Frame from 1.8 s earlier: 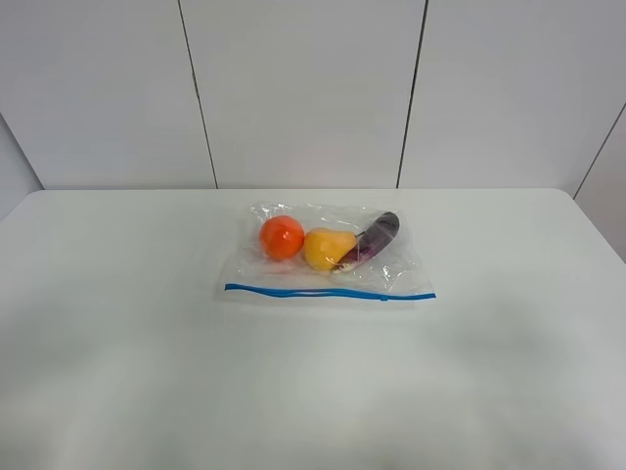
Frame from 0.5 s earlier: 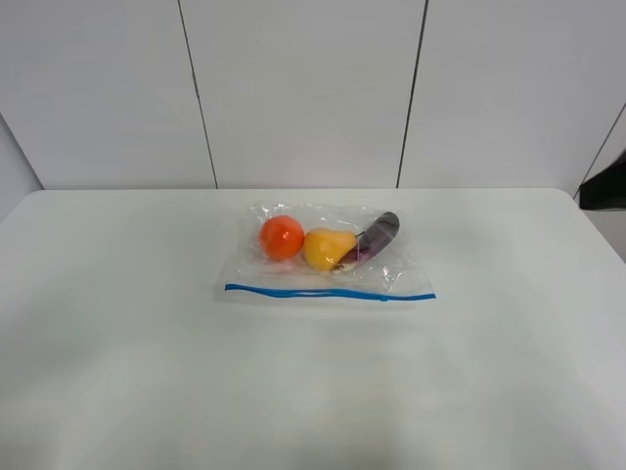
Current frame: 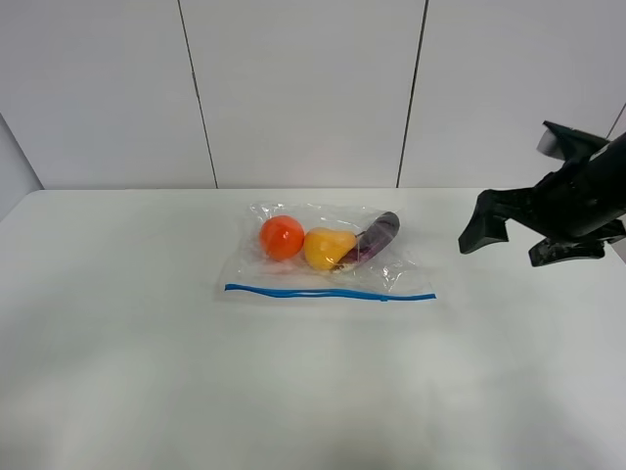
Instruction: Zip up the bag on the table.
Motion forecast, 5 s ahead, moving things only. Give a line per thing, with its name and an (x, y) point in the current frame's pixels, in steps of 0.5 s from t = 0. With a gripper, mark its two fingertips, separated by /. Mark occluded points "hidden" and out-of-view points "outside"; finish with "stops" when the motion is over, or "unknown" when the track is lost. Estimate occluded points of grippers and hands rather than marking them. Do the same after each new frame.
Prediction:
clear zip bag of produce with blue zipper: (328, 254) (328, 254) (328, 254) (328, 254) (328, 254) (328, 254) (328, 254) (328, 254) (327, 253) (323, 244) (319, 233)
right gripper: (462, 252)/(532, 263) (432, 250)/(488, 272) (412, 255)/(455, 286) (403, 262)/(437, 298) (395, 265)/(425, 303) (394, 271)/(418, 304) (400, 283)/(415, 303) (405, 290)/(413, 301) (406, 290)/(410, 297) (402, 269)/(405, 277) (399, 245)/(402, 254)

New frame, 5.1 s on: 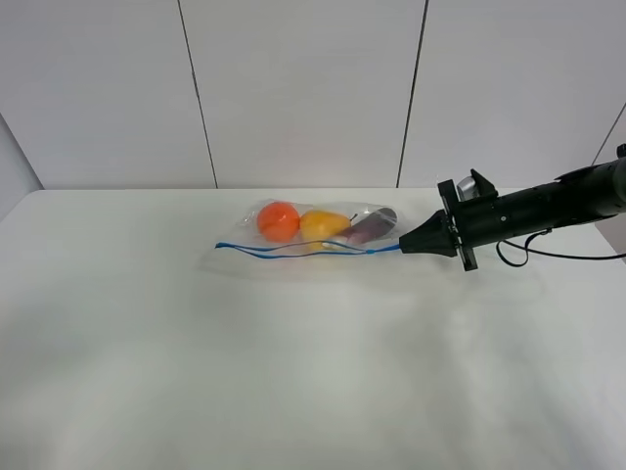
clear zip bag of produce with blue zipper: (319, 231) (309, 222) stops
left gripper: outside outside outside outside (38, 107)/(89, 170) (130, 125)/(161, 198) (234, 157)/(251, 235) (332, 193)/(336, 273) (357, 202)/(363, 273) (364, 210)/(370, 271) (367, 226)/(370, 265)
right gripper: (399, 242)/(402, 251) (385, 236)/(388, 245) stops

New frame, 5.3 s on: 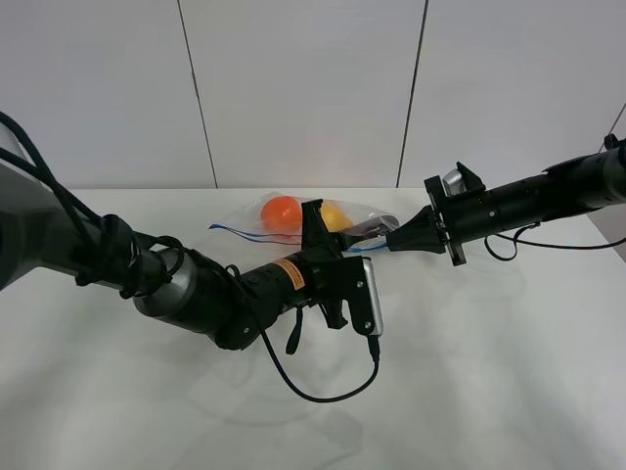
left gripper: (369, 236)/(371, 261) (370, 242)/(371, 258) (370, 244)/(371, 255) (351, 234)/(352, 243) (327, 221)/(329, 228) (285, 213)/(287, 220) (238, 208)/(240, 214) (210, 196)/(223, 218) (171, 178)/(205, 228) (129, 195)/(182, 207) (125, 214)/(181, 214)

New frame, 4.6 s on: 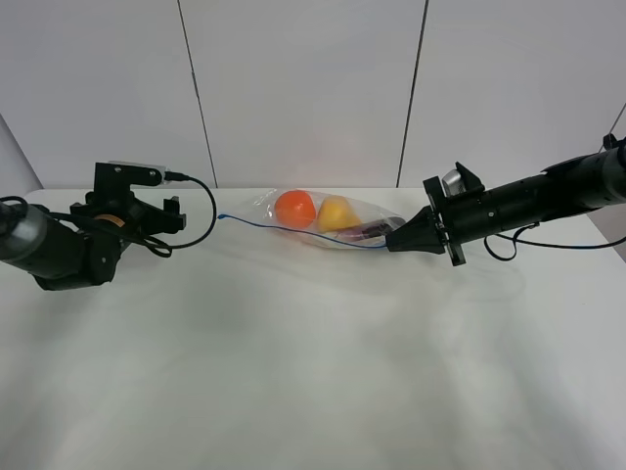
clear zip bag of produce with blue zipper: (318, 218) (318, 218) (318, 218) (318, 218) (318, 218) (318, 218) (318, 219) (318, 220) (318, 220) (317, 224) (317, 236)
left gripper: (117, 201)/(176, 200) (128, 220)/(183, 220) (109, 240)/(167, 240) (79, 256)/(142, 259) outside outside outside outside outside outside outside
right gripper: (385, 240)/(388, 249) (385, 239)/(388, 248) (386, 238)/(389, 247) (386, 238)/(389, 247) (386, 238)/(389, 247) (386, 238)/(389, 247) (387, 239)/(390, 248) (387, 241)/(390, 250) (387, 241)/(390, 250) (382, 238)/(401, 267) (415, 232)/(455, 255)

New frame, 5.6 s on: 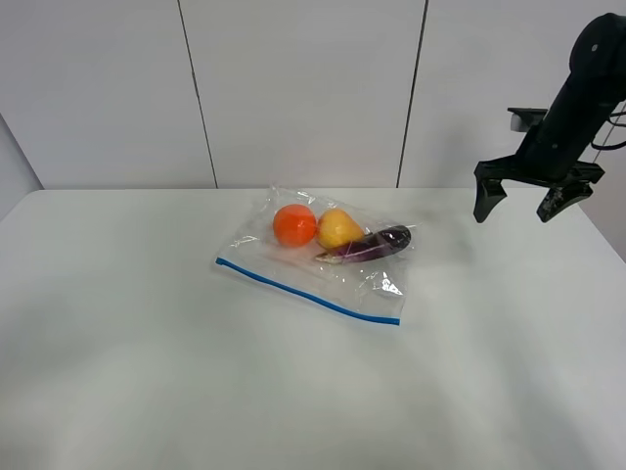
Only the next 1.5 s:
right gripper: (478, 222)/(543, 221) (527, 285)/(575, 288) (576, 347)/(608, 354) (604, 382)/(624, 392)

